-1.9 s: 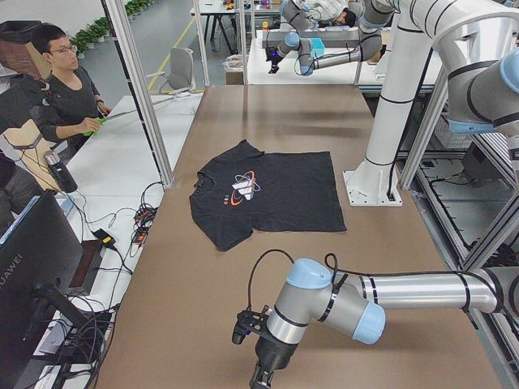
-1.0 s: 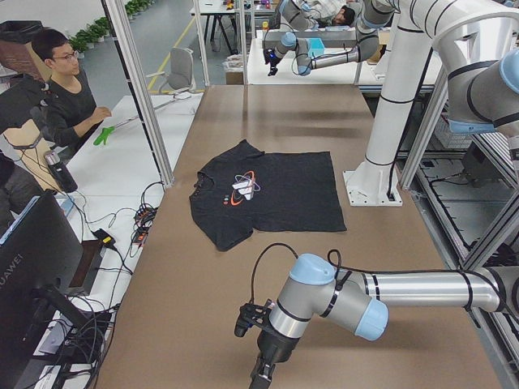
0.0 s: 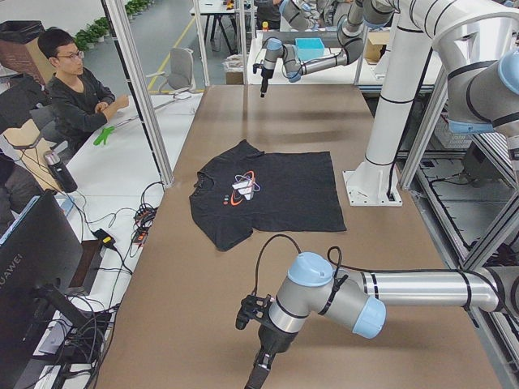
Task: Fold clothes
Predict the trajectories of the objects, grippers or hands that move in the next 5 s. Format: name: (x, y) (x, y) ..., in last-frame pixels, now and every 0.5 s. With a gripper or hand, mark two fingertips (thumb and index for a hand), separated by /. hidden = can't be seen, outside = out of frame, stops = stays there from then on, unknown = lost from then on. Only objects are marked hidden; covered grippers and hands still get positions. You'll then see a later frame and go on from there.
left gripper: (249, 387)/(251, 386) (250, 387)/(252, 386) (247, 386)/(249, 382) (245, 384)/(246, 379) (248, 386)/(250, 380) (254, 387)/(255, 381) (261, 387)/(263, 381) (263, 387)/(264, 382) stops
right gripper: (261, 97)/(264, 96) (254, 116)/(256, 114) (243, 127)/(245, 125) (234, 136)/(236, 134) (240, 140)/(242, 138) (245, 142)/(247, 140) (246, 142)/(247, 141) (245, 146)/(246, 146) (244, 151)/(245, 151) (243, 156)/(244, 155) (242, 159)/(243, 158)
hand on the left: (124, 97)/(128, 99) (113, 92)/(117, 95) (108, 96)/(112, 97) (104, 101)/(108, 100) stops
hand on the right: (99, 105)/(96, 110) (91, 102)/(85, 107) stops

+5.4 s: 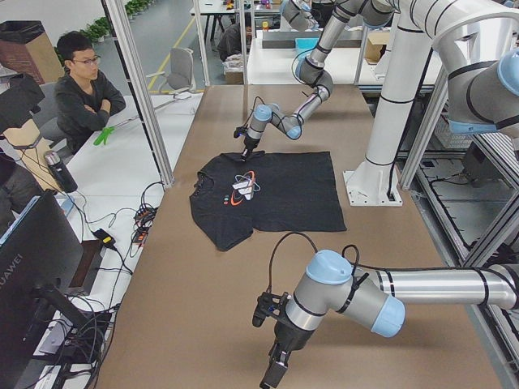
left gripper: (265, 387)/(267, 383) (262, 381)/(265, 376) (260, 374)/(263, 369) (255, 363)/(259, 358) (239, 323)/(241, 319) (223, 284)/(224, 280) (211, 255)/(212, 251) (211, 255)/(212, 251) (213, 254)/(214, 251) (215, 244)/(216, 242) (218, 229)/(219, 228)
right gripper: (242, 160)/(242, 160) (241, 162)/(242, 161) (241, 163)/(242, 162) (241, 164)/(242, 163) (246, 165)/(247, 163) (250, 166)/(253, 163) (254, 166)/(256, 164) stops

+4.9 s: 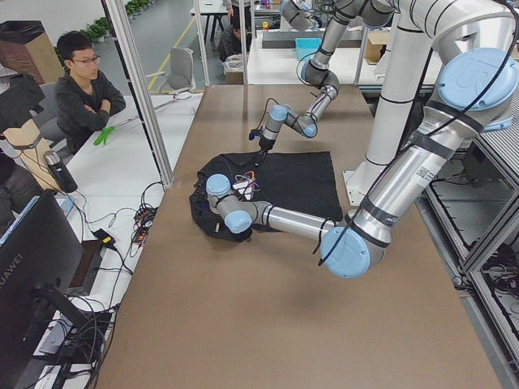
left gripper: (217, 232)/(217, 230) (222, 220)/(224, 219) (228, 209)/(230, 208) (237, 200)/(238, 198) (260, 205)/(261, 203) (283, 211)/(284, 207) (300, 215)/(302, 211) (302, 217)/(303, 213) (302, 218)/(304, 214) (302, 218)/(304, 214) (309, 219)/(310, 215)
right gripper: (255, 166)/(258, 164) (256, 166)/(258, 164) (256, 166)/(258, 164) (258, 166)/(260, 163) (271, 161)/(273, 159) (284, 156)/(286, 154) (299, 153)/(302, 151) (316, 153)/(318, 151) (321, 153)/(324, 151) (324, 154)/(327, 151) (326, 153)/(327, 151)

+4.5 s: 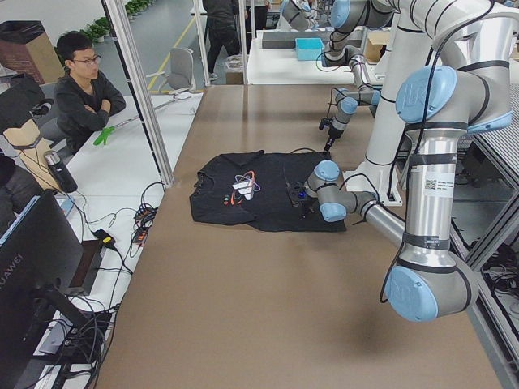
left gripper: (302, 218)/(304, 214) (309, 219)/(311, 215) (316, 220)/(317, 216) (328, 225)/(328, 221) (342, 233)/(341, 229) (344, 232)/(343, 229) (345, 230)/(345, 228) (343, 227)/(343, 225) (336, 220)/(336, 218) (328, 213)/(328, 211) (307, 208)/(308, 206)
right gripper: (324, 154)/(327, 152) (326, 153)/(327, 151) (327, 151)/(328, 150) (328, 150)/(329, 150) (328, 150)/(329, 149) (328, 150)/(329, 149) (328, 150)/(329, 149) (327, 149)/(327, 148) (321, 145)/(322, 144) (316, 141)/(316, 141) (296, 133)/(297, 132)

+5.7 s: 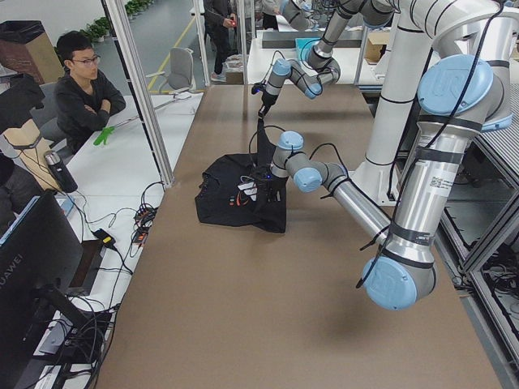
left gripper: (268, 203)/(269, 201) (264, 205)/(264, 204) (250, 207)/(251, 205) (234, 209)/(235, 207) (223, 215)/(223, 213) (220, 220)/(221, 217) (217, 225)/(218, 221) (217, 227)/(217, 223) (218, 227)/(219, 223) (220, 226)/(221, 222) (222, 224)/(223, 220)
right gripper: (259, 118)/(260, 118) (245, 121)/(246, 120) (237, 126)/(238, 125) (231, 131)/(231, 130) (229, 135)/(230, 134) (238, 141)/(240, 139) (247, 146)/(249, 144) (254, 150)/(257, 147) (261, 151)/(264, 149) (266, 150)/(268, 148) (274, 149)/(275, 147)

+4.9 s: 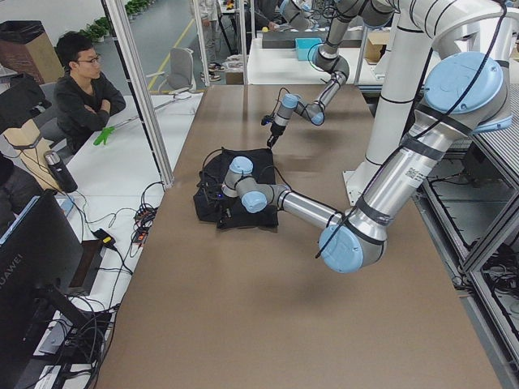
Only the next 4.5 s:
black printed T-shirt: (238, 190) (257, 186) (275, 182) (290, 178) stops
left gripper: (221, 224)/(222, 220) (222, 221)/(224, 218) (223, 217)/(226, 215) (225, 214)/(230, 213) (243, 217)/(248, 215) (257, 220)/(261, 217) (272, 223)/(276, 220) (286, 226)/(290, 223) (287, 224)/(288, 222) (284, 220)/(285, 218)
right gripper: (268, 149)/(270, 148) (293, 147)/(296, 146) (318, 146)/(321, 144) (339, 144)/(343, 143) (340, 146)/(344, 144) (339, 147)/(344, 145) (336, 149)/(340, 146) (332, 150)/(337, 148) stops

